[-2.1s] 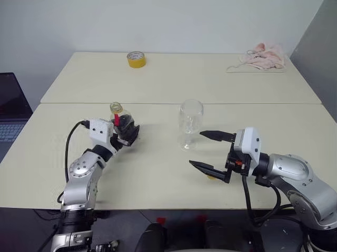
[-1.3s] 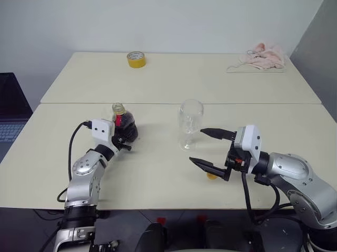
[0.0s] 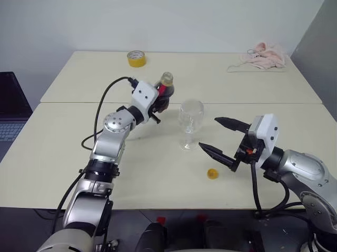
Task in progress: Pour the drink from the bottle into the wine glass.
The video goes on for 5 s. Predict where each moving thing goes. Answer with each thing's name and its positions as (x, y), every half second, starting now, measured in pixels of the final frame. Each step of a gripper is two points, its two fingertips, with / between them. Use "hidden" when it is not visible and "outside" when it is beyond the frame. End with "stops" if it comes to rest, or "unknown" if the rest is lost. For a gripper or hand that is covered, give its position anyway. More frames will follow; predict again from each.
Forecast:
clear plastic drink bottle: (163, 93) (171, 88) (175, 87) (176, 87) (175, 85) (176, 86) (175, 82) (172, 83) (172, 82) (173, 81) (172, 78)
left gripper: (157, 91)/(168, 99) (165, 85)/(174, 95) (169, 82)/(175, 93) (172, 79)/(175, 92) (176, 77)/(173, 90) (180, 78)/(174, 91) (181, 74)/(174, 87) (178, 75)/(171, 88) (178, 74)/(171, 87) (179, 73)/(171, 86) (178, 70)/(170, 83)
right gripper: (214, 119)/(199, 142) (214, 115)/(198, 138) (212, 113)/(195, 136) (210, 110)/(192, 133) (209, 107)/(192, 129) (209, 106)/(191, 128) (209, 107)/(191, 129) (207, 107)/(190, 130) (207, 108)/(189, 132) stops

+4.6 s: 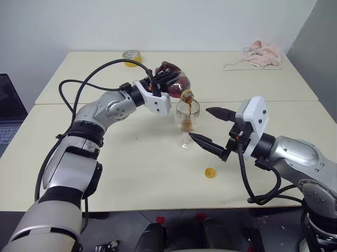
clear plastic drink bottle: (173, 80) (172, 77) (171, 77) (171, 78) (170, 77) (169, 76) (169, 79) (170, 83) (167, 83) (135, 98) (125, 116)
left gripper: (179, 72)/(171, 86) (178, 69)/(170, 83) (178, 69)/(170, 83) (177, 69)/(170, 83) (176, 68)/(168, 82) (175, 68)/(167, 82) (174, 70)/(167, 84) (173, 75)/(167, 89) (162, 75)/(166, 88) (131, 96)/(144, 100) (120, 115)/(133, 119)
right gripper: (205, 109)/(189, 133) (205, 110)/(188, 134) (205, 110)/(188, 134) (205, 110)/(188, 134) (205, 110)/(188, 134) (205, 110)/(188, 134) (205, 111)/(188, 135) (205, 111)/(189, 135) (204, 111)/(188, 135) (204, 124)/(190, 149) (201, 134)/(189, 161)

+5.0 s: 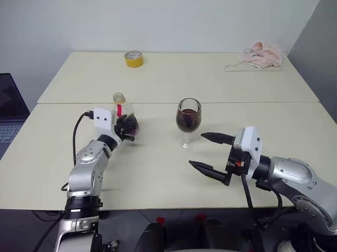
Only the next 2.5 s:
clear plastic drink bottle: (125, 116) (119, 118) (118, 119) (116, 119) (114, 119) (117, 121)
left gripper: (120, 115)/(133, 119) (114, 117)/(127, 120) (111, 118)/(128, 121) (104, 118)/(127, 121) (100, 122)/(125, 127) (105, 131)/(129, 135)
right gripper: (201, 134)/(189, 161) (198, 133)/(185, 159) (195, 130)/(183, 158) (197, 131)/(185, 158) (209, 130)/(195, 151) (232, 128)/(211, 138)

